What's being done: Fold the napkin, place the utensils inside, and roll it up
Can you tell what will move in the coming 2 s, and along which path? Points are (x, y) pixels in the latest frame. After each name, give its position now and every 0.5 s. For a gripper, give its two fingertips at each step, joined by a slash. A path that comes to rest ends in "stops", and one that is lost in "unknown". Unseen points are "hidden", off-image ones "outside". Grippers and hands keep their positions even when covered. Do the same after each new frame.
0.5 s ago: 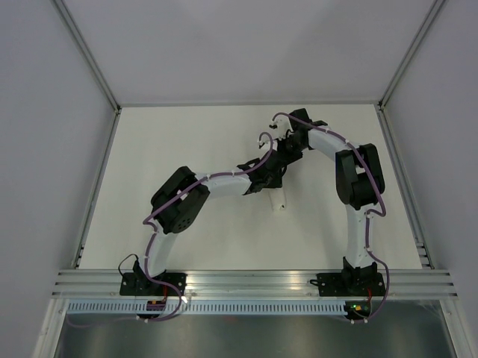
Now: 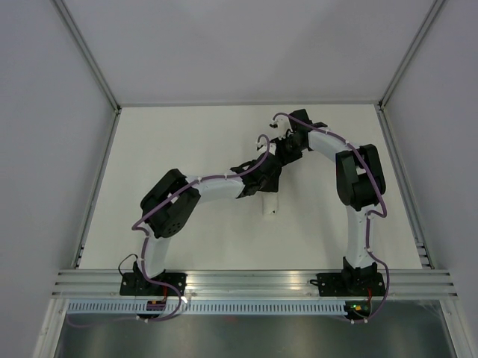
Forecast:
robot's left gripper: (265, 183)/(276, 185) (266, 178)/(278, 180) (260, 169)/(273, 170) (226, 163)/(241, 164) (203, 175)/(219, 177)
robot's right gripper: (276, 167)/(285, 163) (278, 167)/(287, 163) (284, 160)/(294, 156) (311, 140)/(325, 135) (323, 147)/(343, 140)

